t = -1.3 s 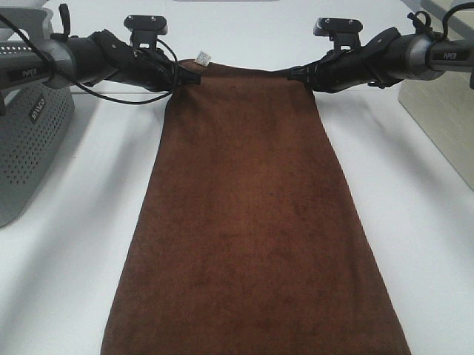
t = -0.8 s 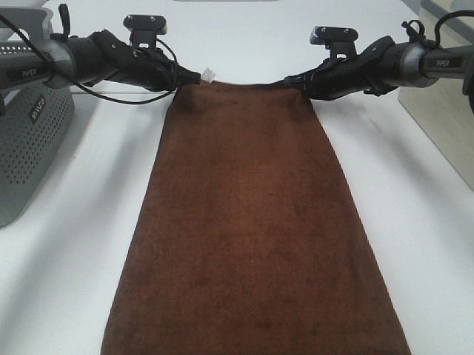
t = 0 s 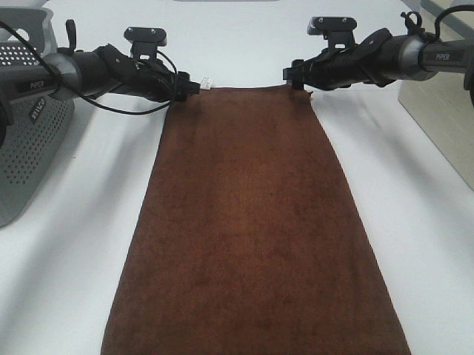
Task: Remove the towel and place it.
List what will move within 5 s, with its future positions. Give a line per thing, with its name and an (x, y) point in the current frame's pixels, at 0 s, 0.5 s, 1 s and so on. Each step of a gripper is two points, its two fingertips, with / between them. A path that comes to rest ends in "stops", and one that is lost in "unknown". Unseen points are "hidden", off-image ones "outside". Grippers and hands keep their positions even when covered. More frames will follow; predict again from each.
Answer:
left gripper: (199, 89)/(189, 77) (201, 84)/(191, 71) (203, 78)/(192, 65) (203, 77)/(193, 64) (203, 77)/(193, 64) (203, 77)/(193, 64) (202, 78)/(193, 65) (202, 78)/(193, 65) (202, 77)/(193, 64) (192, 59)/(184, 47) (168, 23)/(164, 16)
right gripper: (293, 87)/(284, 73) (302, 91)/(292, 79) (311, 96)/(300, 84) (308, 100)/(297, 89) (303, 105)/(291, 93) (299, 109)/(287, 97) (307, 99)/(304, 93) (312, 89)/(305, 82) (314, 79)/(301, 69) (311, 72)/(298, 63) outside

